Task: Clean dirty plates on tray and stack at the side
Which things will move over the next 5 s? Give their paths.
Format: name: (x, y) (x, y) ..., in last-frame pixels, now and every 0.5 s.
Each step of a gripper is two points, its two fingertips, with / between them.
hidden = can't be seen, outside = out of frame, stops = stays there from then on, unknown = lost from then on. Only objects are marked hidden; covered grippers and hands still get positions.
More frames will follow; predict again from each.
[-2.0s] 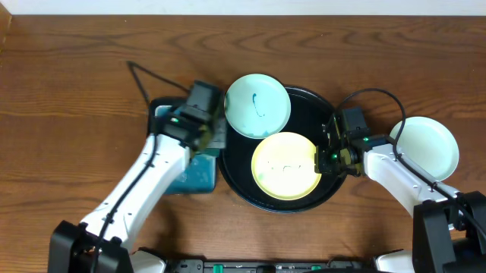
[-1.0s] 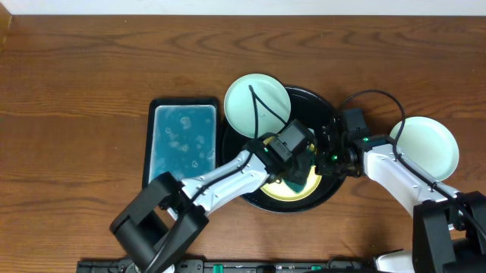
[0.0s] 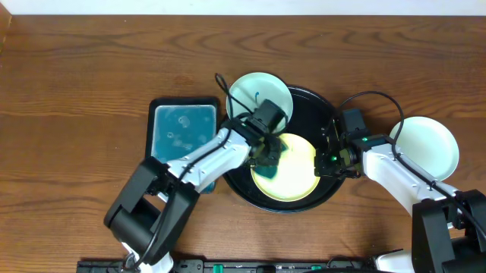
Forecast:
green and yellow sponge: (269, 160) (280, 151) (284, 158) (279, 156) (265, 142) (214, 134) (197, 139) (193, 143) (191, 146) (189, 149) (190, 151)
yellow plate: (286, 168) (286, 168) (286, 168) (286, 168) (286, 167) (286, 167) (284, 167) (290, 162) (298, 156) (305, 149) (313, 134)
robot's left gripper: (271, 161)/(273, 162) (279, 145)/(281, 146) (290, 166)/(292, 167) (274, 159)/(275, 160) (269, 141)/(271, 143) (212, 131)/(215, 131) (202, 139)/(204, 139) (191, 139)/(194, 139) (191, 139)/(194, 139) (192, 146)/(194, 147) (193, 151)/(195, 151)
robot's right gripper: (319, 170)/(319, 170) (319, 169)/(319, 169) (319, 169)/(319, 169) (319, 169)/(319, 169) (317, 168)/(321, 168) (317, 166)/(320, 166) (317, 167)/(317, 167) (314, 161)/(314, 161) (323, 151)/(323, 151) (341, 148)/(341, 148) (355, 122)/(355, 122)

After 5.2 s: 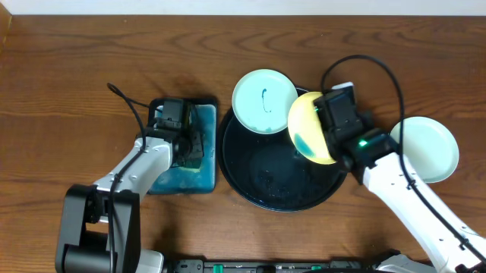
yellow plate: (316, 128) (322, 118) (326, 114) (327, 110) (324, 112) (324, 113) (324, 113) (324, 113) (324, 113) (325, 110) (326, 106)
robot's right gripper: (353, 120)/(353, 120) (353, 115)/(353, 115) (359, 110)/(359, 110) (357, 109)/(357, 109) (354, 110)/(354, 110) (354, 111)/(354, 111) (354, 111)/(354, 111) (354, 111)/(354, 111) (354, 111)/(354, 111) (354, 111)/(354, 111) (354, 105)/(354, 105)

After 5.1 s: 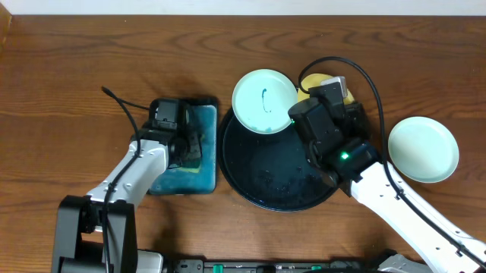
green and yellow sponge: (189, 152) (188, 144) (187, 140) (184, 135) (182, 127) (186, 125) (187, 125) (187, 125) (188, 125) stops
yellow plate: (327, 105) (334, 99) (339, 96) stops
robot's left gripper: (193, 151)/(195, 152) (189, 141)/(191, 141) (189, 139)/(191, 140) (188, 137)/(190, 137) (184, 126)/(186, 126) (187, 125)/(188, 126) stops
robot's right gripper: (356, 104)/(356, 104) (366, 100)/(366, 100) stops

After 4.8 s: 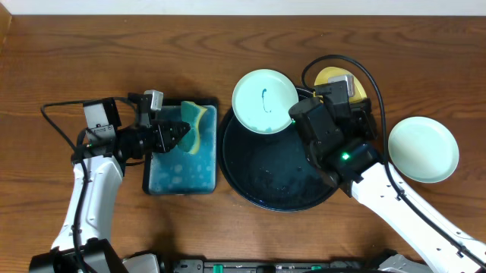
green and yellow sponge: (191, 127) (191, 127) (191, 128) (175, 136) (181, 142) stops
yellow plate: (340, 98) (340, 98) (346, 96) (371, 115) (424, 131) (428, 154) (424, 149) stops
mint green plate: (265, 102) (265, 102) (265, 102) (265, 102) (265, 102) (265, 102) (265, 102) (265, 102) (265, 102) (265, 102) (270, 121)
robot's left gripper: (190, 126)/(191, 127) (190, 126)/(191, 127) (190, 128)/(191, 129) (176, 135)/(178, 136) (183, 141)/(185, 142) stops
robot's right gripper: (368, 101)/(368, 101) (368, 101)/(368, 101) (377, 103)/(377, 103) (410, 129)/(410, 129) (452, 159)/(452, 159) (452, 167)/(459, 181) (405, 126)/(416, 139) (351, 95)/(371, 98) (301, 103)/(316, 101) (295, 103)/(301, 103) (298, 117)/(298, 117)

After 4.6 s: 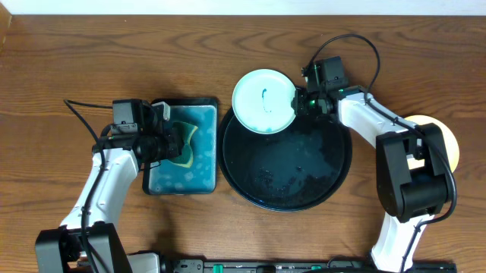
green and yellow sponge: (182, 144) (182, 145) (181, 146) (186, 146) (190, 146) (211, 138) (246, 134) (260, 152) (260, 157) (255, 151) (263, 141)
mint green plate: (265, 102) (271, 125) (277, 149) (275, 145) (273, 140) (268, 144) (261, 154) stops
robot's left gripper: (185, 143)/(187, 144) (185, 143)/(187, 144) (185, 145)/(186, 145) (185, 145)/(186, 145) (185, 145)/(186, 145) (214, 131)/(215, 132) (252, 137)/(254, 138) (267, 157)/(268, 158) (262, 158)/(264, 159) (247, 150)/(249, 151) (267, 144)/(269, 145)
robot's right gripper: (294, 104)/(299, 104) (300, 126)/(300, 126) (309, 155)/(310, 155) (301, 141)/(308, 142) (305, 141)/(305, 141) (299, 151)/(299, 151) (293, 156)/(293, 156) stops

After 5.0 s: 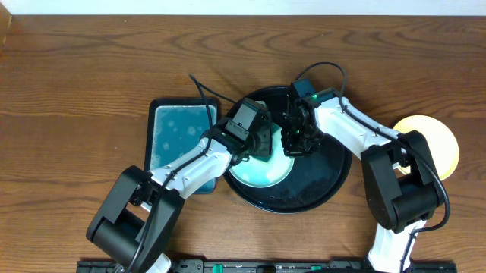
green and yellow sponge: (263, 141) (257, 142) (250, 143) (247, 144) (254, 150) (259, 161) (257, 154) (254, 147) (262, 154) (262, 165) (250, 159)
mint green plate: (260, 154) (259, 154) (257, 153) (256, 153) (258, 157) (261, 164) (259, 160) stops
robot's left gripper: (267, 144)/(269, 145) (260, 164)/(262, 165) (242, 151)/(244, 151) (245, 142)/(247, 142) (260, 150)/(261, 151) (263, 168)/(265, 169) (250, 159)/(252, 159) (251, 143)/(252, 144) (271, 158)/(272, 159) (267, 171)/(269, 172) (251, 161)/(253, 161)

